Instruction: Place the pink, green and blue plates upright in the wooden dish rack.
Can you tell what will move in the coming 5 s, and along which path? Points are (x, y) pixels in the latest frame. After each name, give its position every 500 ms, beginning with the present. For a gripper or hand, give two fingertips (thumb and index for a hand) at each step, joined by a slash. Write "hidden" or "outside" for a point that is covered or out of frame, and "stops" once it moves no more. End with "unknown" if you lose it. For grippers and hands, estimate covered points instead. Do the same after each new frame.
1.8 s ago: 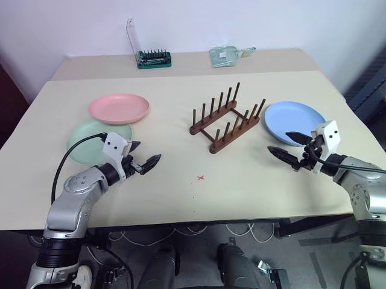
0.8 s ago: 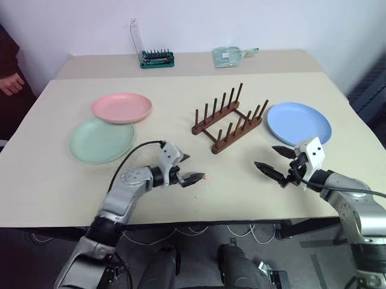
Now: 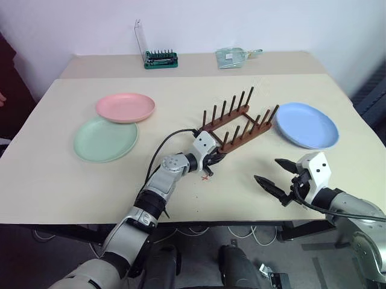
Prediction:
wooden dish rack: (237, 123) (223, 141) (227, 143) (230, 144) (229, 139) (228, 134) stops
left gripper: (226, 154)/(221, 149) (202, 171)/(197, 163) (198, 178)/(191, 164) (190, 184)/(185, 171) (194, 174)/(190, 164) (199, 163)/(195, 158) (191, 165)/(188, 161) (139, 126)/(136, 127) (105, 107)/(103, 112) (109, 111)/(105, 121) (122, 108)/(115, 121)
right gripper: (253, 175)/(274, 160) (257, 173)/(277, 157) (263, 175)/(278, 164) (273, 177)/(276, 174) (267, 167)/(270, 164) (262, 158)/(264, 155) (257, 162)/(259, 160) (244, 163)/(246, 161) (234, 162)/(236, 160) (234, 162)/(235, 159) (235, 158)/(237, 155)

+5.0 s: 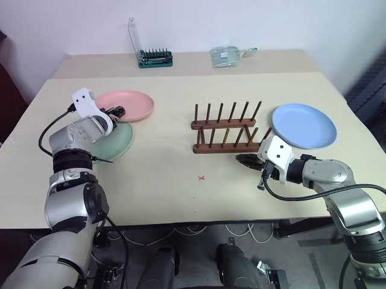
pink plate: (124, 106) (131, 99) (156, 75) (197, 59) (212, 59) (222, 69) (244, 77) (264, 86) (267, 91) (267, 104) (263, 110)
left gripper: (122, 108)/(115, 121) (114, 105)/(110, 110) (129, 83)/(127, 85) (164, 67)/(161, 69) (180, 64)/(177, 66) (184, 68)/(176, 66) (200, 118)/(188, 106) (213, 157)/(198, 137) (214, 157)/(198, 138) (215, 157)/(198, 138) (163, 115)/(141, 110)
right gripper: (235, 158)/(237, 155) (246, 148)/(248, 146) (224, 129)/(231, 108) (205, 119)/(209, 89) (204, 114)/(204, 99) (218, 106)/(219, 101) (242, 94)/(252, 91) (263, 85)/(280, 85) (270, 84)/(278, 85) (274, 81)/(281, 82) (262, 84)/(279, 66)

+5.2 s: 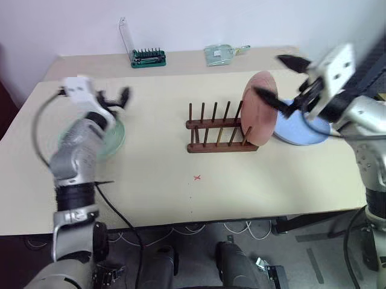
green plate: (92, 138) (94, 137) (102, 118) (149, 68) (200, 57) (209, 54) (216, 59) (225, 69) (234, 78) (234, 98) (233, 110)
left gripper: (128, 88)/(103, 92) (94, 124)/(81, 127) (72, 123)/(69, 126) (112, 63)/(108, 66) (159, 45)/(155, 48) (133, 37)/(124, 49) (103, 49)/(87, 67) (150, 102)/(135, 104) (198, 155)/(182, 140) (199, 156)/(183, 140) (201, 157)/(185, 140)
right gripper: (253, 87)/(276, 57) (225, 105)/(241, 72) (207, 118)/(219, 84) (200, 118)/(208, 85) (196, 111)/(197, 90) (200, 103)/(198, 97) (205, 92)/(206, 88) (219, 79)/(221, 77) (233, 66)/(237, 66) (231, 75)/(237, 76) (239, 87)/(249, 84)

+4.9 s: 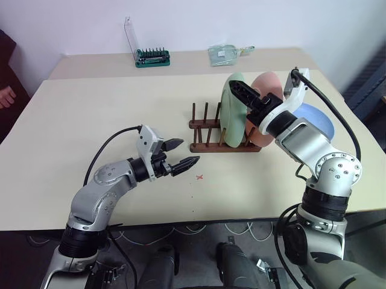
blue plate: (303, 126) (302, 124) (299, 123) (306, 125) (375, 49) (308, 64) (241, 79) (202, 94) (204, 108) (204, 111) (206, 111)
left gripper: (200, 157)/(184, 140) (205, 157)/(189, 139) (212, 158)/(197, 140) (216, 157)/(200, 139) (211, 156)/(195, 138) (200, 152)/(184, 136) (188, 149)/(172, 134) (182, 146)/(165, 132) (183, 147)/(166, 132) (186, 149)/(170, 134) (171, 148)/(153, 134)
right gripper: (229, 81)/(238, 81) (278, 110)/(294, 98) (309, 150)/(329, 128) (288, 145)/(295, 136) (345, 81)/(349, 76) (289, 80)/(293, 76) (234, 78)/(238, 76) (202, 80)/(207, 80) (204, 86)/(210, 85) (203, 67)/(221, 62) (301, 125)/(317, 110)
human hand: (16, 96)/(14, 102) (26, 97)/(22, 105) (33, 99)/(28, 108) (38, 96)/(33, 107) (7, 99)/(5, 105) outside outside outside (16, 90)/(14, 98) (19, 85)/(17, 93) (34, 77)/(32, 84)

